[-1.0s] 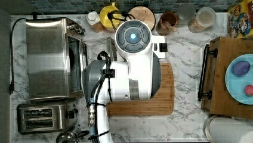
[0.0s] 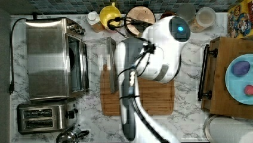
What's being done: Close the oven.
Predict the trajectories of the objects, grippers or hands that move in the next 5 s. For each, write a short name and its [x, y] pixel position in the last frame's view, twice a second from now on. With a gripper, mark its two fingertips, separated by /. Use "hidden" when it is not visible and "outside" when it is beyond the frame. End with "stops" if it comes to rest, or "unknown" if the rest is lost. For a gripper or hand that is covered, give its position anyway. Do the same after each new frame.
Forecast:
glass toaster oven door: [101, 65] [101, 65] [101, 65] [101, 65] [101, 65] [101, 65] [101, 65] [97, 65] [92, 65] [82, 65] [76, 65]
gripper: [132, 50]/[128, 49] [144, 52]/[141, 51] [143, 61]/[141, 60] [132, 61]/[129, 61] [118, 63]/[116, 63] [118, 63]/[116, 63] [118, 63]/[115, 63] [115, 63]/[113, 63] [104, 61]/[100, 61] [94, 60]/[90, 60] [83, 62]/[80, 63]

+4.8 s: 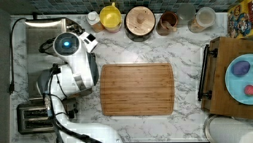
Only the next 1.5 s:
gripper: [85, 61]/[81, 61] [77, 65]/[73, 65] [69, 67]/[65, 68] [67, 65]/[63, 65]

